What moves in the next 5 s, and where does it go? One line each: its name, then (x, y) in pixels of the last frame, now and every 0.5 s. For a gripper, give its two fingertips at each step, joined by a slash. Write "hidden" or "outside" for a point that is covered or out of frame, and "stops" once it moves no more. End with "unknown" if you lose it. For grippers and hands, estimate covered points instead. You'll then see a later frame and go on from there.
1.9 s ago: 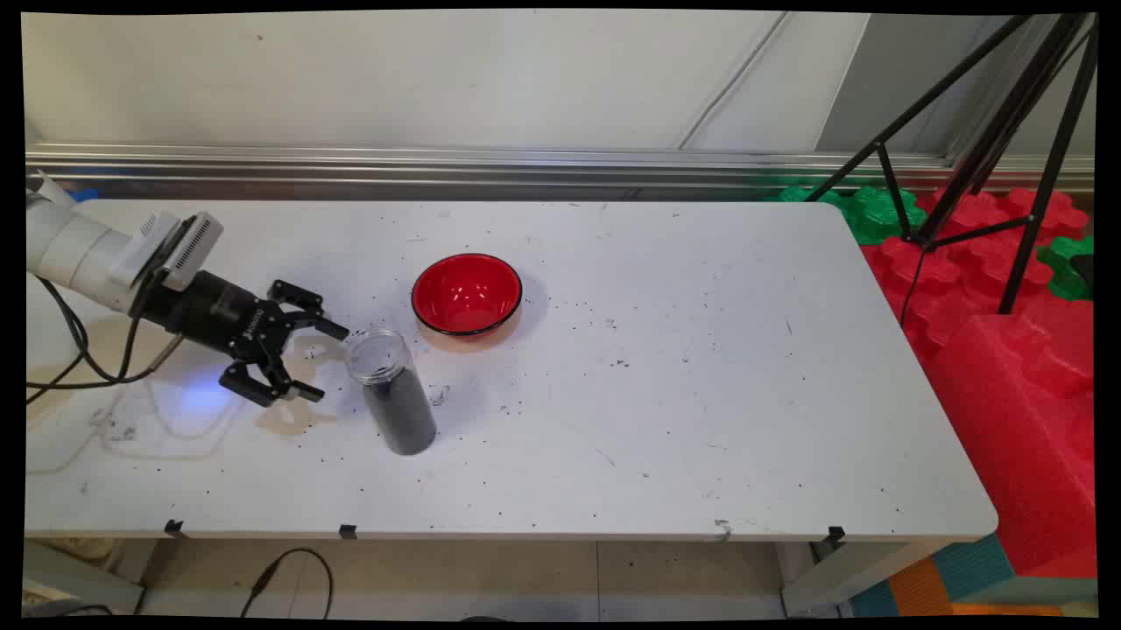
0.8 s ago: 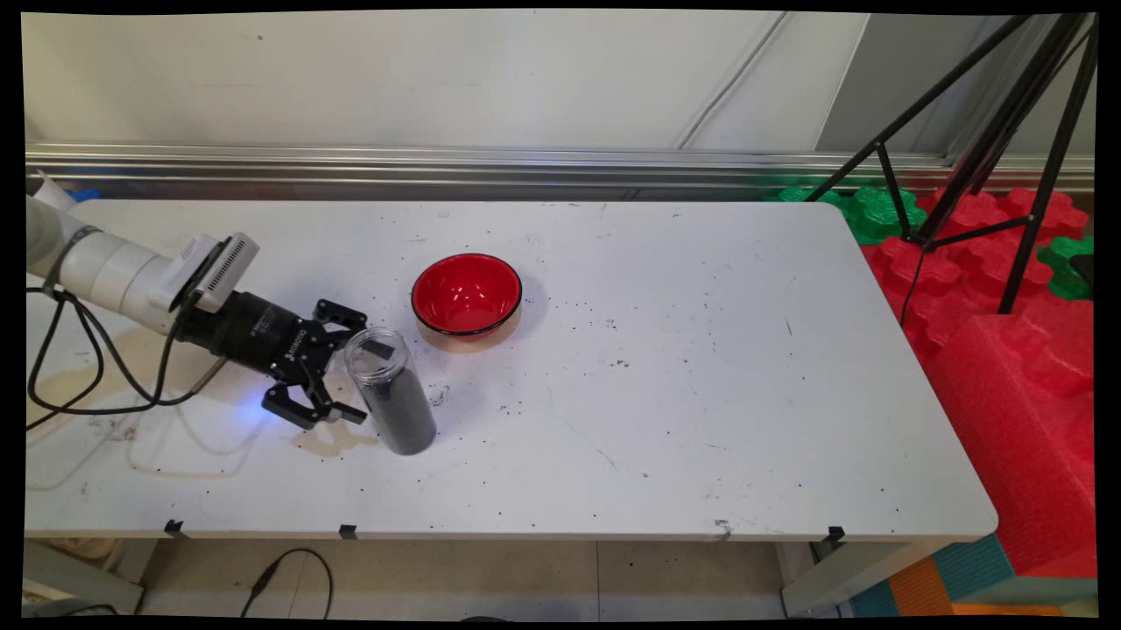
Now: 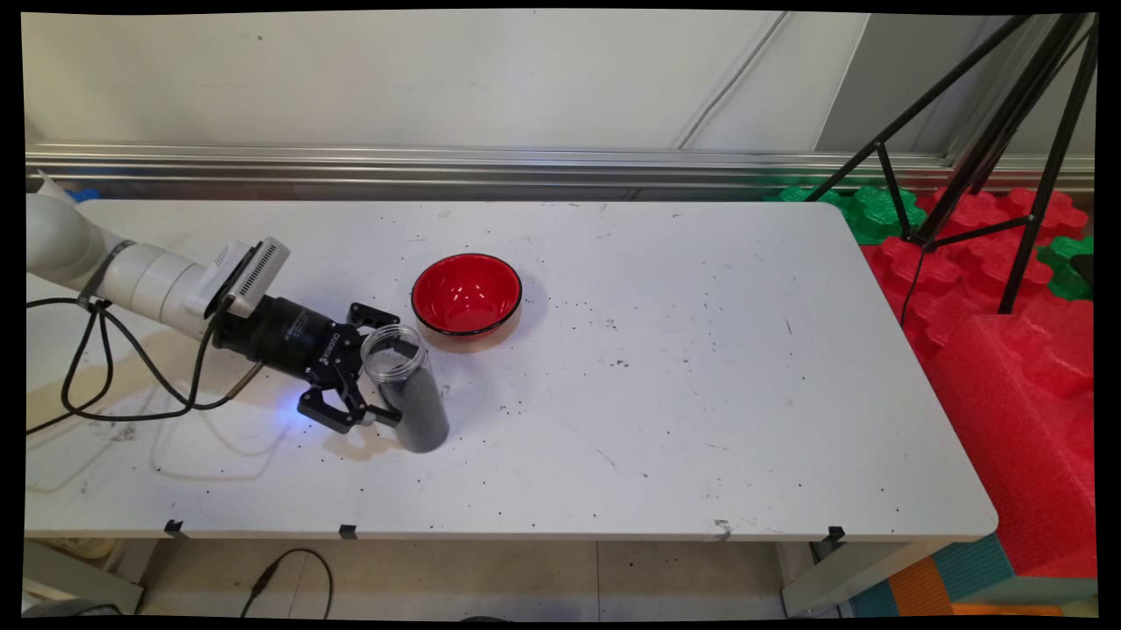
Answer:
clear bottle with dark granules: (408, 390) (410, 390) (411, 387) (412, 384) (413, 382) (428, 350) (442, 319) (457, 285) (471, 238) (480, 198) (480, 170)
black two-finger gripper: (399, 418)/(424, 355) (409, 415)/(434, 354) (415, 410)/(437, 355) (420, 404)/(439, 357) (426, 399)/(441, 359) (441, 370)/(453, 328) (456, 342)/(464, 297) (471, 308)/(475, 263) (488, 257)/(486, 215) (499, 212)/(493, 175) (501, 179)/(492, 148)

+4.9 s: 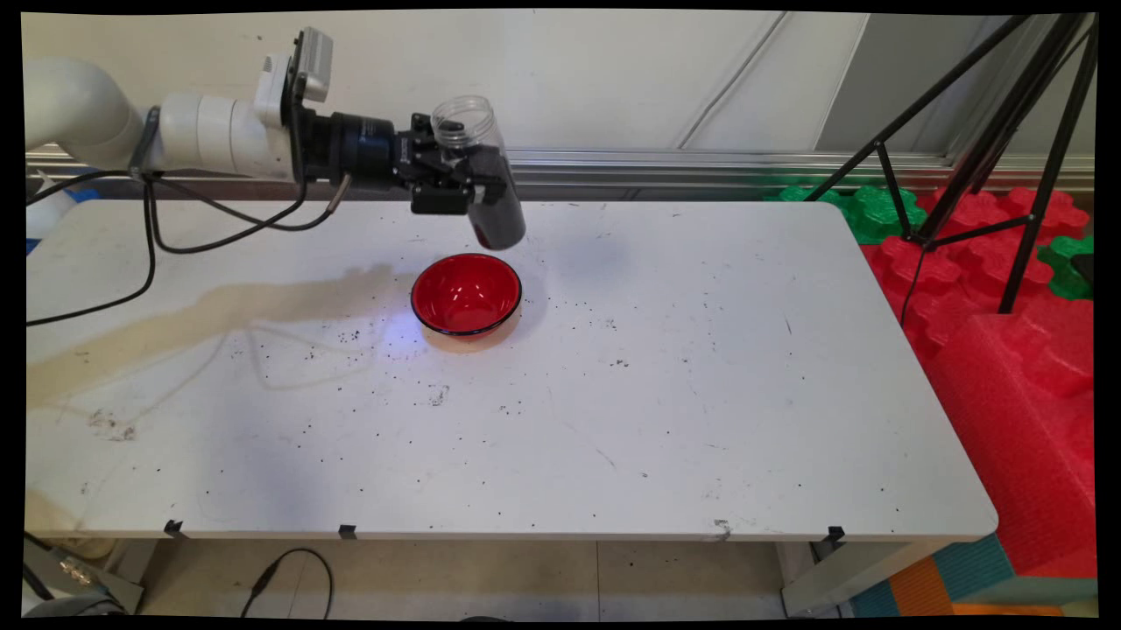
clear bottle with dark granules: (482, 175) (476, 157) (469, 140) (462, 145) (458, 153) (456, 160) (455, 165) (452, 171) (450, 177) stops
black two-finger gripper: (503, 184)/(494, 152) (496, 166)/(488, 137) (489, 149)/(482, 122) (483, 154)/(475, 126) (478, 166)/(473, 134) (477, 175)/(472, 141) (474, 182)/(471, 145) (473, 192)/(470, 152) (471, 201)/(469, 156) (470, 208)/(469, 162) (469, 211)/(470, 168)

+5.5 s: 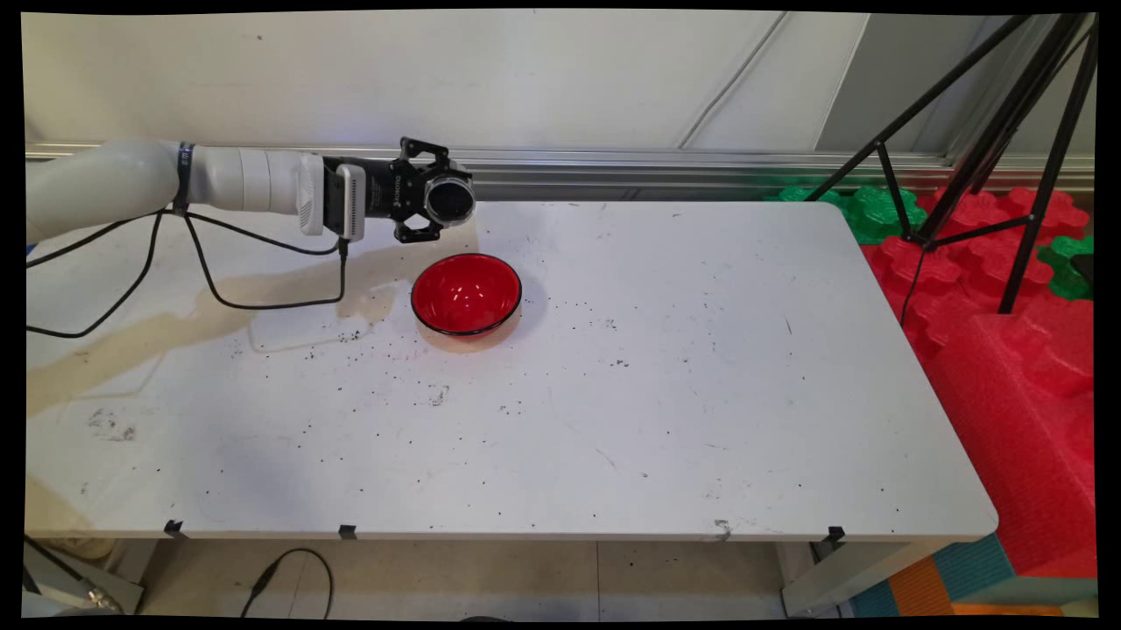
black two-finger gripper: (469, 214)/(471, 173) (469, 209)/(471, 173) (468, 205)/(471, 173) (468, 200)/(471, 174) (469, 196)/(473, 177) (471, 191)/(476, 178) stops

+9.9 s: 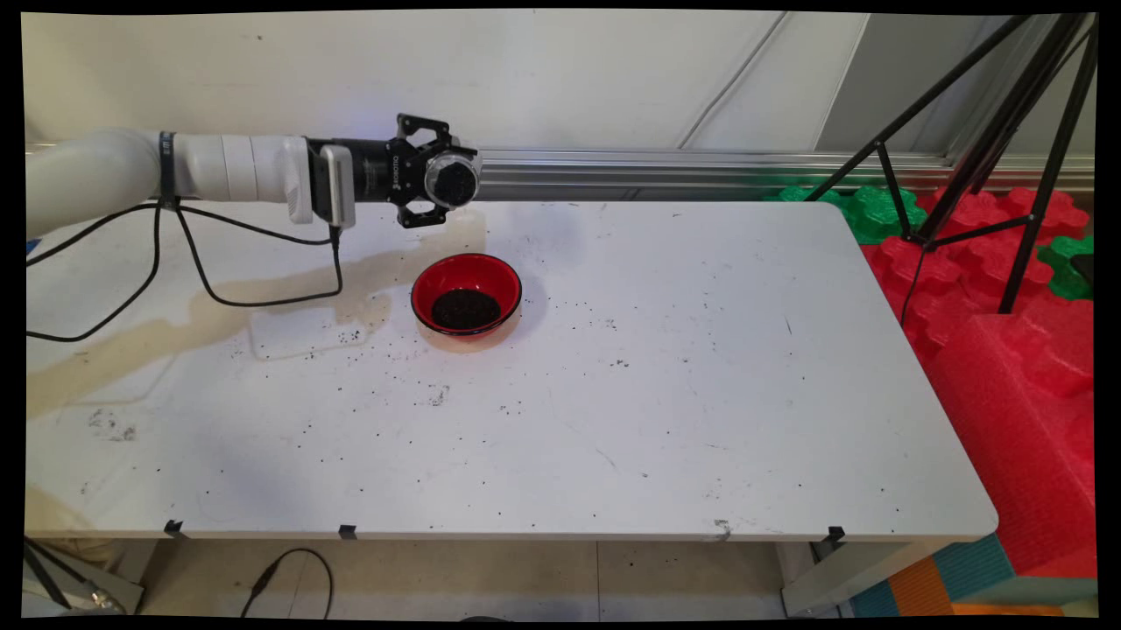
clear bottle with dark granules: (455, 177) (455, 169) (458, 163) (458, 159) (457, 155) (458, 156) (460, 159) (463, 170) (467, 190) (464, 232) (461, 277)
black two-finger gripper: (475, 200)/(475, 154) (475, 186)/(473, 143) (478, 179)/(471, 140) (478, 173)/(470, 138) (478, 167)/(469, 135) (480, 168)/(471, 137) (483, 173)/(474, 141) (486, 186)/(479, 152) (488, 207)/(483, 169) (484, 251)/(482, 211) (478, 299)/(480, 256)

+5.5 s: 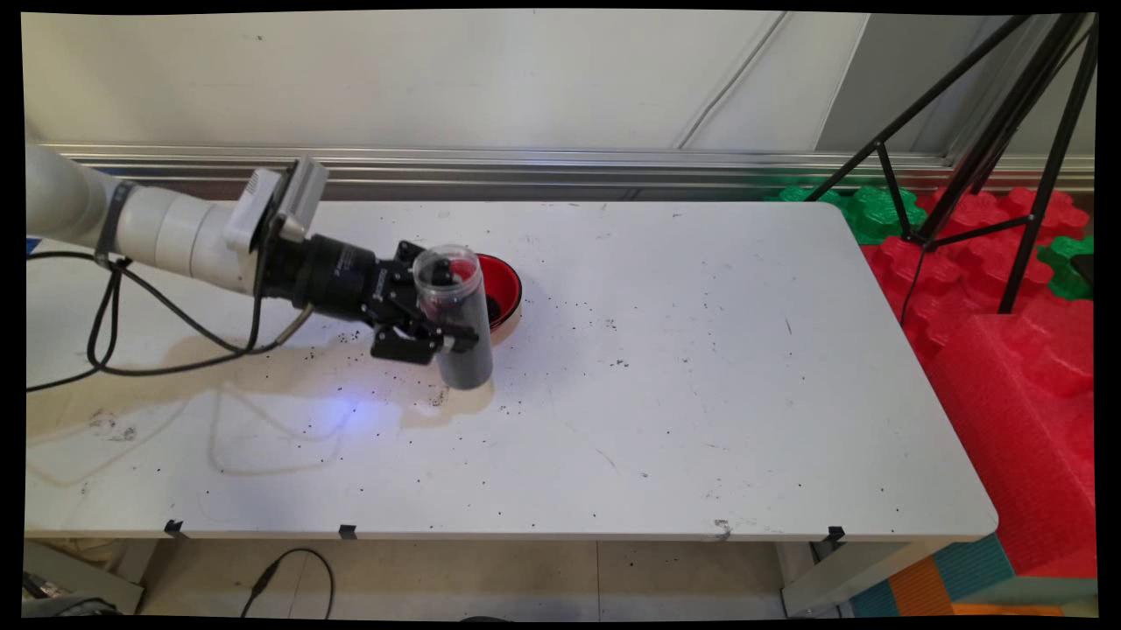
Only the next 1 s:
clear bottle with dark granules: (457, 319) (459, 355) (461, 376)
black two-finger gripper: (473, 343)/(478, 297) (476, 375)/(484, 330) (478, 394)/(487, 350)

